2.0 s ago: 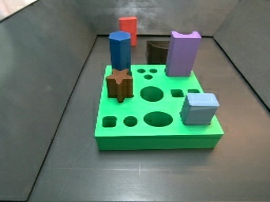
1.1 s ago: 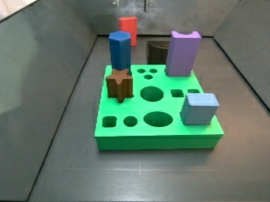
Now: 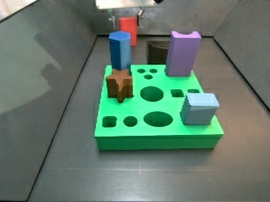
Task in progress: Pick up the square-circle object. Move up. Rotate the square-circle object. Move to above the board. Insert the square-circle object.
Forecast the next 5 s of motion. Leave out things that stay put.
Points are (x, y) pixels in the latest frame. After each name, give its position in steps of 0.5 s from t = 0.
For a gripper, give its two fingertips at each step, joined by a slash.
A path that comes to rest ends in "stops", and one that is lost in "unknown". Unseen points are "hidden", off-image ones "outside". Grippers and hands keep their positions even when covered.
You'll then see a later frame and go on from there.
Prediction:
red square-circle peg: (128, 31) (127, 31) (127, 30) (127, 28) (127, 23) (123, 13) (120, 3) (119, 1) stops
gripper: (138, 27)/(117, 29) (134, 30)/(122, 31) (132, 29)/(123, 30) (132, 30)/(123, 30) (133, 19)/(123, 20) (131, 10)/(120, 11) outside outside outside outside outside

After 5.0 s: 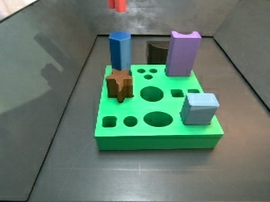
red square-circle peg: (117, 1) (117, 1) (116, 1) (116, 1) (116, 1) (116, 1) (116, 1) (116, 1) (116, 12) (117, 29) (118, 41)
gripper: outside outside outside outside outside outside outside outside (111, 9)/(124, 9) (112, 30)/(125, 30) (114, 45)/(125, 45)

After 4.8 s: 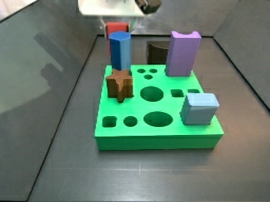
red square-circle peg: (118, 38) (119, 46) stops
gripper: (113, 40)/(125, 40) (107, 43)/(133, 43) (105, 25)/(133, 25) (105, 24)/(132, 21) (106, 25)/(130, 20) (109, 26)/(126, 19) (114, 27)/(123, 18) (118, 27)/(118, 18) (123, 27)/(114, 19) (128, 26)/(110, 19) (130, 24)/(107, 21)

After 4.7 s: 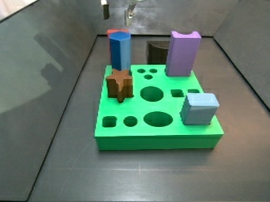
red square-circle peg: (119, 46) (119, 46) (119, 46) (118, 45) (117, 45) (115, 32) (112, 11) (110, 1) hidden hidden hidden
gripper: (129, 25)/(109, 20) (131, 24)/(106, 21) (132, 23)/(105, 23) (131, 33)/(105, 33) (126, 45)/(111, 45) (123, 33)/(111, 34) (120, 12)/(108, 12) outside outside outside outside

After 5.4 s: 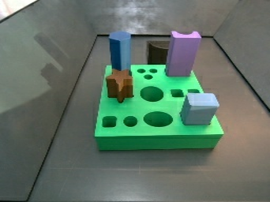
red square-circle peg: hidden hidden (126, 4) (118, 25) (111, 46) (108, 64) (107, 81) (115, 88) (117, 94) (116, 98) (122, 101)
gripper: outside outside outside (142, 9)/(118, 8) (126, 51)/(101, 51) (124, 69)/(100, 70) (121, 84)/(97, 86) (126, 90)/(103, 92) (132, 98)/(111, 99) (127, 99)/(105, 100) (135, 104)/(114, 105)

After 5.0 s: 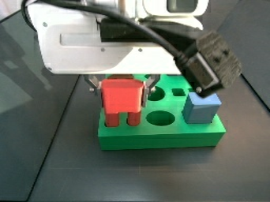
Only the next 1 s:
red square-circle peg: (122, 101) (121, 108) (120, 110)
gripper: (135, 104)/(114, 105) (133, 112)/(112, 112) (130, 113)/(110, 114)

